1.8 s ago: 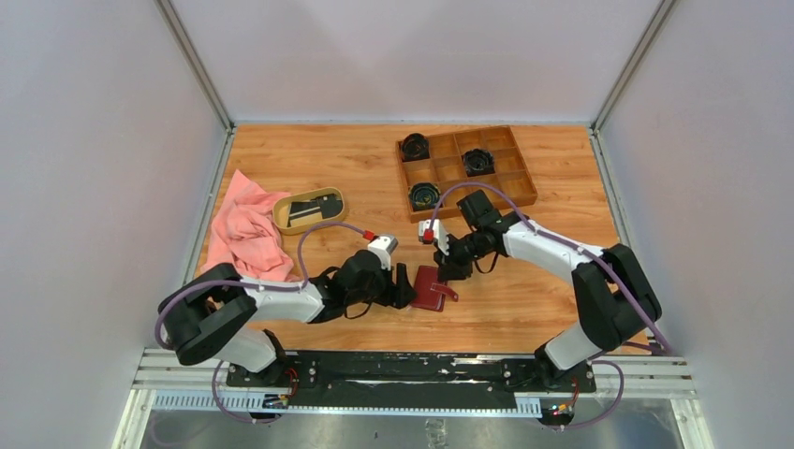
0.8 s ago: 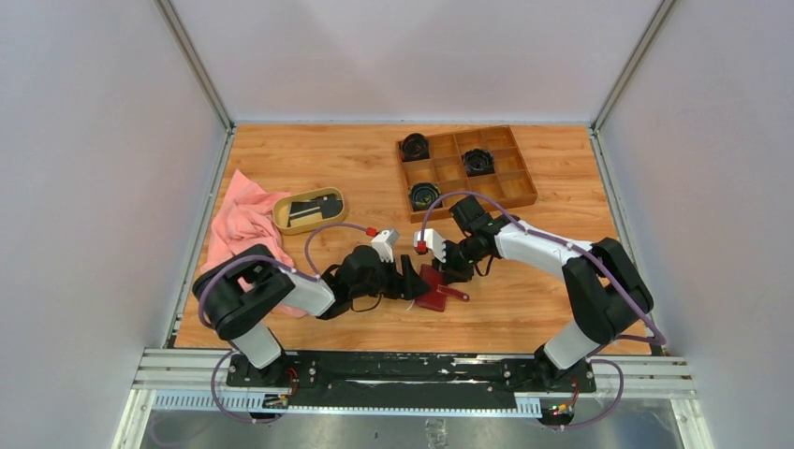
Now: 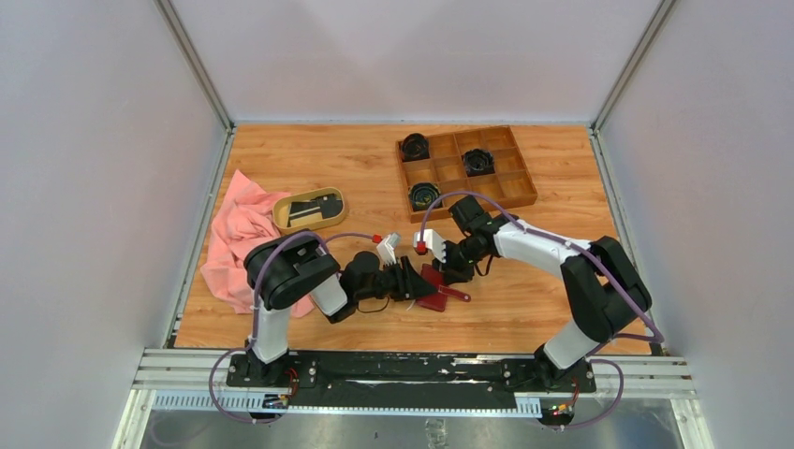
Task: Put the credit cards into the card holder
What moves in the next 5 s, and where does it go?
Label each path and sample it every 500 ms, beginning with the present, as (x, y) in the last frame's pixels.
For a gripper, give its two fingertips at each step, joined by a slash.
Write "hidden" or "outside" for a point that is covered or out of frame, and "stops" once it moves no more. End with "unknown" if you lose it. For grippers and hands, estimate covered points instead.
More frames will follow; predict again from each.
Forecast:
dark red card holder: (433, 289) (436, 275) (439, 261) (439, 276) (430, 287) (428, 295) stops
robot's left gripper: (430, 290)/(437, 289) (433, 289)/(434, 289) (433, 262)/(435, 265) (432, 275)/(431, 278) (428, 289)/(428, 291) (425, 280)/(424, 301) (420, 285)/(429, 318) (409, 271)/(427, 305) (409, 256)/(425, 272) (416, 262)/(426, 271) (423, 266)/(430, 272)
robot's right gripper: (445, 283)/(445, 280) (451, 277)/(451, 268) (474, 250)/(476, 238) (482, 244)/(486, 234) (482, 244)/(485, 234) (481, 245)/(485, 235) (480, 245)/(484, 233) (468, 247)/(473, 216) (446, 275)/(446, 265) (445, 280)/(444, 277) (446, 282)/(445, 279)

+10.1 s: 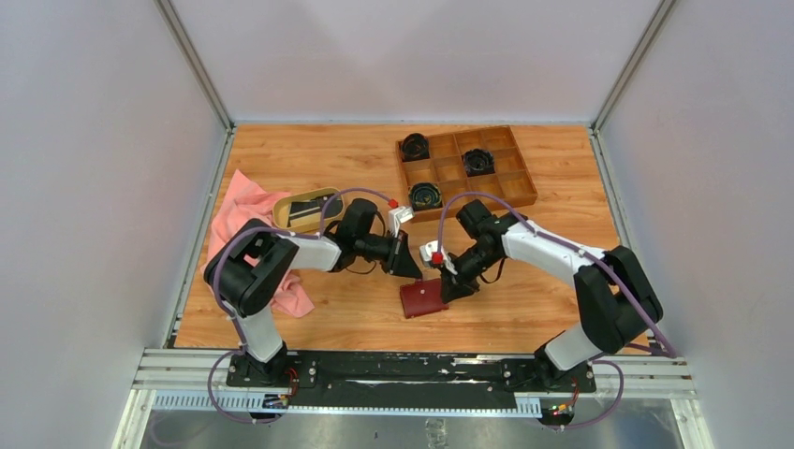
robot's left gripper: (422, 276)/(422, 276) (422, 281)/(422, 281) (424, 282)/(424, 282) (425, 285)/(425, 285) (425, 287)/(425, 287) (426, 288)/(426, 288) (426, 289)/(426, 289) (425, 290)/(425, 290) (424, 291)/(424, 291) (423, 295)/(423, 295) (415, 285)/(423, 288)
robot's right gripper: (442, 302)/(441, 299) (438, 297)/(437, 295) (437, 297)/(437, 295) (437, 296)/(436, 294) (437, 296)/(436, 294) (436, 296)/(436, 294) (436, 296)/(436, 294) (436, 296)/(436, 294) (436, 296)/(436, 294) (437, 296)/(436, 294) (438, 294)/(436, 279)

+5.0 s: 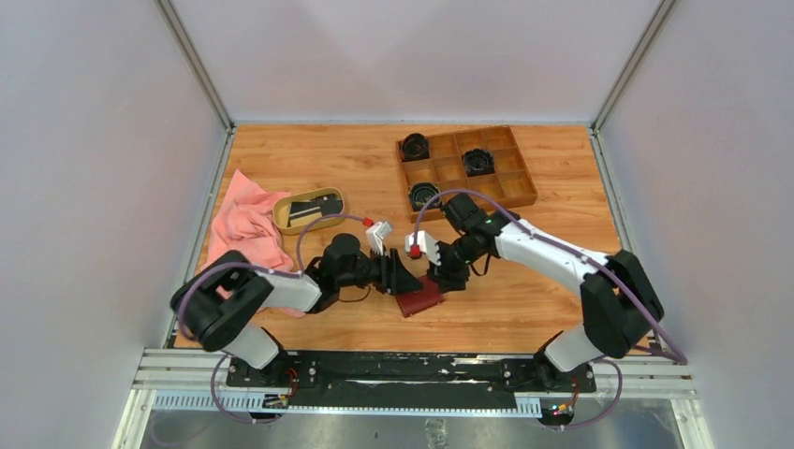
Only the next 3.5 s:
robot's left gripper: (414, 281)/(423, 285) (365, 203)/(393, 221) (334, 193)/(367, 214) (324, 192)/(359, 211) (328, 192)/(358, 207) (333, 200)/(362, 216) (335, 197)/(362, 208) (316, 175)/(342, 173)
robot's right gripper: (439, 292)/(437, 276) (498, 230)/(515, 196) (538, 183)/(571, 167) (545, 171)/(580, 155) (545, 171)/(580, 156) (544, 176)/(579, 163) stops

